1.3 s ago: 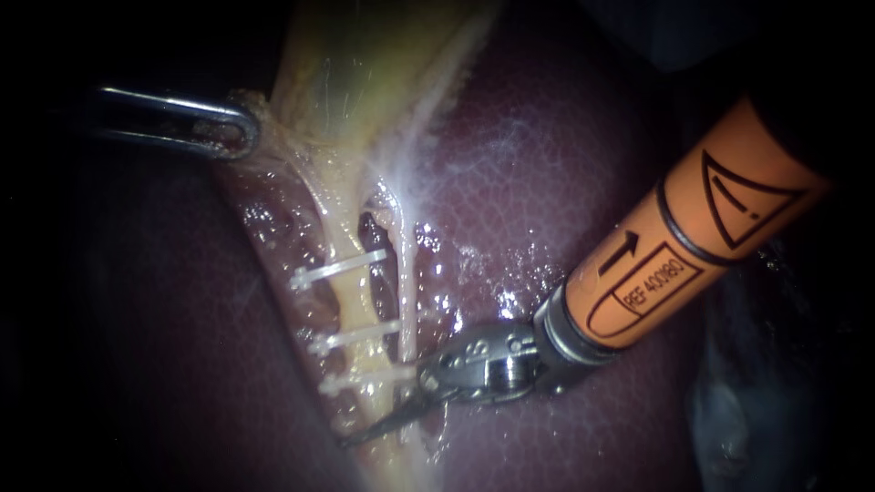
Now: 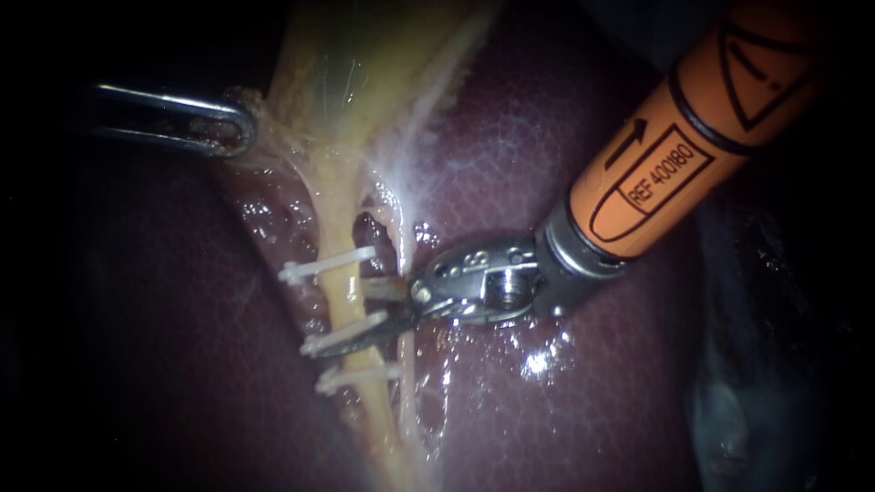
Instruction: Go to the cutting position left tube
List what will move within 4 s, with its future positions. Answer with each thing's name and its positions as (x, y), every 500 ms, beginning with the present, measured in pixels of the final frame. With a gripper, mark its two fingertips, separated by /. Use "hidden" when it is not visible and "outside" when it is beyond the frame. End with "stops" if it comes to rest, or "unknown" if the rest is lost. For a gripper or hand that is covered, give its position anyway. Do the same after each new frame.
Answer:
yellowish duct tube: (350, 317) (325, 317) (309, 314) (319, 314) (333, 311) (347, 311) (356, 315) (345, 319) (335, 321)
white plastic clip: (328, 264) (302, 264) (293, 262) (302, 264) (315, 257) (327, 256) (335, 261) (324, 268) (314, 271)
white plastic clip: (343, 332) (313, 347) (293, 346) (304, 349) (320, 344) (334, 344) (348, 341) (341, 342) (332, 346)
white plastic clip: (358, 376) (339, 374) (324, 374) (334, 375) (345, 371) (356, 372) (364, 377) (356, 383) (349, 385)
right gripper: (312, 357)/(330, 284) (291, 343)/(305, 290) (273, 327)/(291, 297) (284, 326)/(299, 296) (298, 318)/(307, 290) (313, 318)/(319, 291) (326, 321)/(325, 294) (294, 334)/(280, 300) (273, 346)/(249, 301)

